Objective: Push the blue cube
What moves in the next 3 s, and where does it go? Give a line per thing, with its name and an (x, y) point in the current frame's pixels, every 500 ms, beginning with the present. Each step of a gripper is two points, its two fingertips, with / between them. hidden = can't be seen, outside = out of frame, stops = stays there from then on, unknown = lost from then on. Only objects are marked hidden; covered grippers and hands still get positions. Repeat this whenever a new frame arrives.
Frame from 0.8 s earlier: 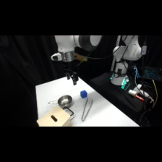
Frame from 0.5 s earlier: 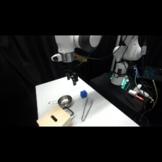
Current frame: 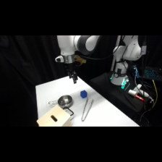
robot gripper: (75, 83)/(70, 78) (79, 83)/(77, 81) (81, 86)/(80, 85) (84, 89)/(83, 88) (84, 92)/(84, 91) (85, 91)/(84, 90) (85, 89)/(84, 88)

